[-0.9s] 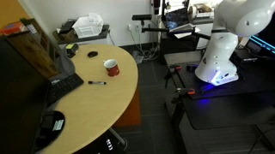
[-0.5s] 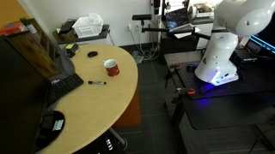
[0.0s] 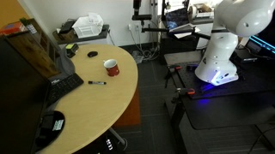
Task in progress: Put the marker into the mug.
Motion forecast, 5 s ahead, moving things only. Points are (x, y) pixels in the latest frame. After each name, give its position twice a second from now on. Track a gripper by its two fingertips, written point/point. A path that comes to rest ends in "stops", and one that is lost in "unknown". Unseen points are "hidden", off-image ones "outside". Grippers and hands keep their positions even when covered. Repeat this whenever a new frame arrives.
black and white marker: (97, 83) (97, 83) (97, 83) (97, 83) (97, 83) (97, 83) (97, 83) (97, 83) (97, 83) (97, 83) (93, 75)
gripper: (138, 6)/(136, 15) (114, 22)/(110, 30) (98, 34)/(93, 41) (96, 37)/(91, 44) (96, 37)/(91, 44) (97, 54)/(93, 63) (100, 70)/(97, 79) (96, 73)/(91, 82) (95, 75)/(90, 84) (95, 81)/(92, 85) (90, 73)/(89, 75)

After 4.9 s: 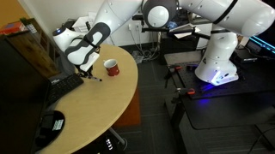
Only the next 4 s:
black and white marker: (94, 78) (88, 58) (93, 56) (99, 58) (105, 60) (110, 62) stops
gripper: (91, 76)/(90, 78) (86, 54)/(84, 56) (91, 50)/(89, 51) (102, 39)/(100, 41) (110, 47)/(108, 48) (110, 51)/(108, 52) (107, 52)/(105, 53) (108, 51)/(103, 54) (103, 32)/(93, 41)

